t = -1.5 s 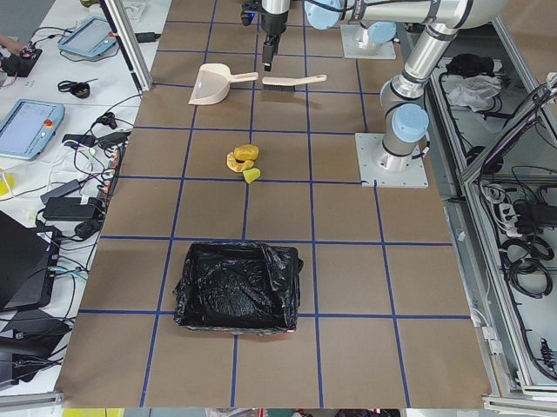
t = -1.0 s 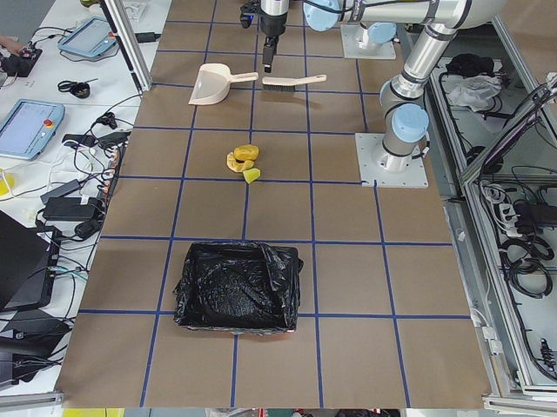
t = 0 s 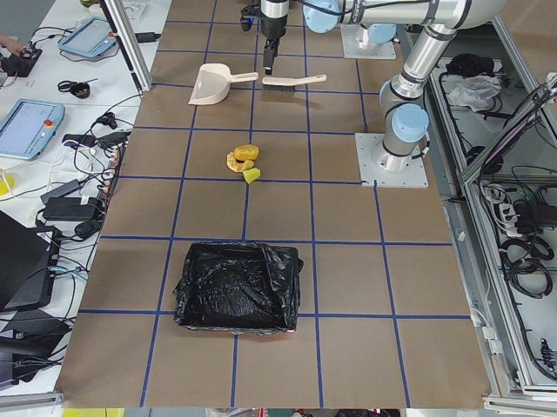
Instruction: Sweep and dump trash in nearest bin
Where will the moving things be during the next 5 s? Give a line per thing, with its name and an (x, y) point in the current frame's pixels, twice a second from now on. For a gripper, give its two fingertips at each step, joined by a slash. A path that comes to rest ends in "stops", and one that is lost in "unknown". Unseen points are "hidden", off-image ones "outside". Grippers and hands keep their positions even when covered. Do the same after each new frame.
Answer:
robot's left gripper: (269, 75)/(274, 58) (269, 76)/(274, 59) (270, 76)/(275, 60) (269, 78)/(273, 61) (253, 84)/(257, 67) (240, 83)/(244, 66) (224, 78)/(228, 62) (224, 76)/(228, 61) (238, 85)/(241, 71) (244, 83)/(247, 70) (247, 82)/(248, 75)
robot's right gripper: outside outside outside outside outside (274, 9)/outside (298, 48)/(298, 36) (306, 73)/(304, 60) (310, 84)/(309, 71) (313, 85)/(311, 73) (314, 84)/(313, 78)

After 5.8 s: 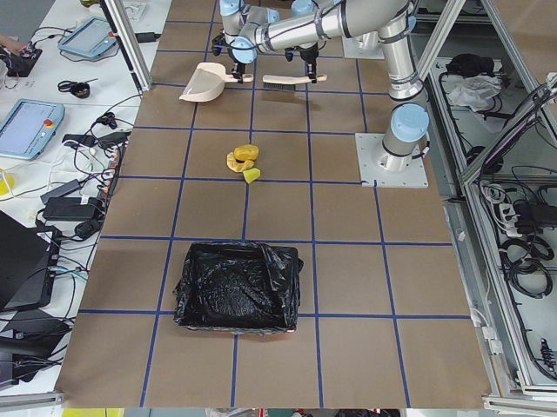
beige dustpan: (209, 82) (199, 92) (197, 104) (208, 124) (222, 146) (231, 170) (239, 193) (243, 207) (241, 205) stops
beige hand brush: (291, 82) (289, 76) (286, 76) (283, 79) (281, 83) (277, 96) (273, 110) (270, 121) (268, 130) (266, 138) (265, 143)
robot's left gripper: (239, 85)/(241, 80) (229, 99)/(233, 94) (224, 115)/(230, 110) (223, 142)/(231, 138) (228, 170)/(238, 168) (237, 203)/(247, 202) (241, 227)/(251, 226) (237, 233)/(248, 232) (233, 227)/(243, 226) stops
robot's right gripper: (314, 83)/(314, 79) (309, 83)/(311, 80) (303, 84)/(306, 80) (298, 88)/(302, 84) (298, 93)/(301, 89) (293, 104)/(296, 101) (290, 122)/(293, 119) (290, 133)/(294, 129) (291, 147)/(295, 143) (287, 154)/(291, 150) (287, 157)/(290, 153)

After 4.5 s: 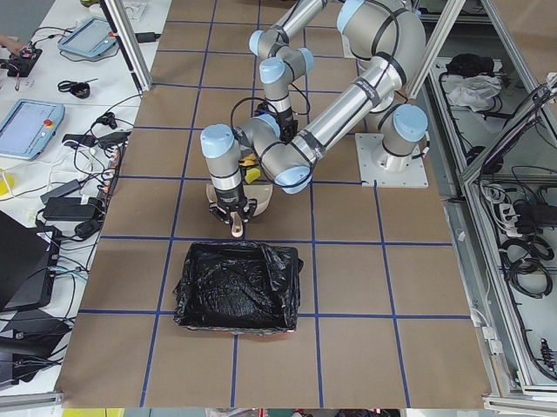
beige dustpan: (238, 203) (242, 202) (242, 201) (243, 200) (242, 199) (241, 198) (240, 197) (239, 189) (243, 182) (248, 179) (247, 196)
beige hand brush: (266, 139) (265, 144) (262, 152) (259, 160) (256, 158) (254, 140) (251, 123) (256, 96) (267, 80) (282, 74) (285, 76)
yellow-green sponge piece: (252, 175) (252, 175) (255, 180) (259, 186) (261, 189) (260, 188) (259, 187) (259, 179) (261, 172) (267, 170) (266, 185)
oval orange bread roll: (246, 152) (246, 155) (246, 166) (246, 177) (245, 184) (244, 184) (242, 183) (241, 176) (244, 170) (248, 167) (248, 182)
robot's left gripper: (234, 227)/(244, 226) (237, 227)/(246, 226) (237, 226)/(247, 226) (238, 226)/(247, 225) (239, 226)/(248, 225) (239, 225)/(248, 224) (237, 223)/(247, 222) (236, 216)/(245, 215) (240, 210)/(250, 209) (245, 210)/(255, 209) (242, 222)/(252, 222)
robot's right gripper: (287, 154)/(291, 150) (287, 157)/(290, 153) (286, 160)/(288, 156) (287, 163)/(287, 159) (286, 163)/(283, 160) (286, 155)/(283, 152) (282, 126)/(281, 122) (279, 92)/(279, 88) (295, 75)/(295, 71) (306, 76)/(307, 72) (311, 79)/(312, 75)

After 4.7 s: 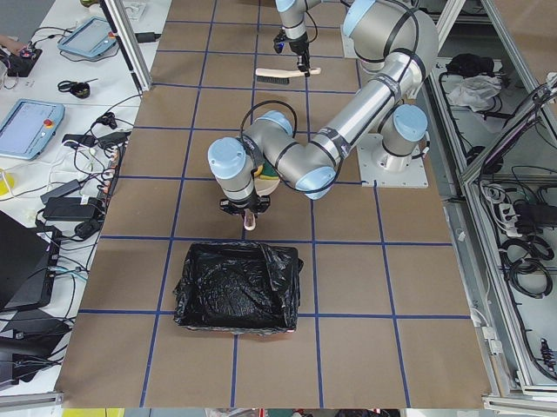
beige dustpan: (250, 182) (245, 204) (241, 227) (237, 249) (222, 269) (208, 287) (197, 300) (190, 304) (183, 309) (168, 263) (163, 226)
yellow-green sponge piece: (268, 172) (265, 192) (261, 213) (258, 233) hidden hidden hidden hidden hidden hidden hidden
oval orange bread roll: (251, 169) (247, 189) (243, 209) (239, 229) hidden hidden hidden hidden hidden (229, 267) (229, 267)
curved croissant: hidden hidden hidden hidden hidden hidden (179, 285) hidden hidden (206, 292) (206, 292)
robot's left gripper: (246, 216)/(256, 215) (238, 229)/(249, 229) (229, 258)/(241, 258) (226, 289)/(239, 289) (222, 315)/(236, 313) (205, 336)/(220, 334) (197, 344)/(212, 343) (192, 352)/(208, 352) (193, 344)/(209, 344) (183, 298)/(199, 298) (178, 249)/(191, 248)
robot's right gripper: (308, 77)/(308, 73) (312, 79)/(313, 75) (311, 82)/(312, 78) (310, 83)/(311, 79) (309, 83)/(309, 79) (307, 83)/(308, 78) (301, 82)/(302, 76) (284, 58)/(284, 51) (285, 30)/(286, 20) (293, 22)/(294, 8) outside

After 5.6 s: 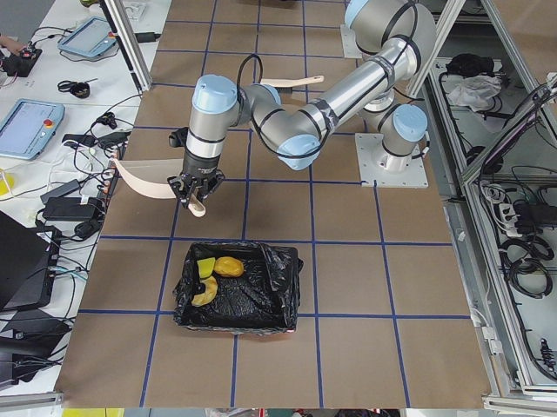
beige dustpan: (159, 180) (164, 158) (168, 136) (177, 110) (190, 87) (201, 75) (205, 69) (207, 71) (210, 73) (211, 76) (211, 79)
robot's left gripper: (186, 207)/(197, 205) (198, 183)/(207, 178) (207, 151)/(213, 145) (216, 121)/(221, 116) (229, 88)/(232, 83) (238, 78)/(240, 72) (238, 67)/(240, 61) (239, 68)/(241, 63) (240, 71)/(242, 66) (240, 74)/(242, 69) (240, 76)/(243, 66)

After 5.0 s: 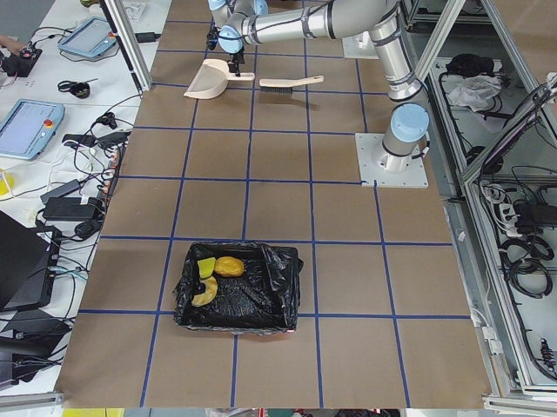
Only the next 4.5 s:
robot's left gripper: (240, 76)/(243, 66) (236, 74)/(241, 59) (233, 77)/(236, 63) (236, 81)/(238, 66) (251, 76)/(252, 62) (264, 64)/(265, 49) (275, 64)/(276, 47) (277, 67)/(277, 49) stops

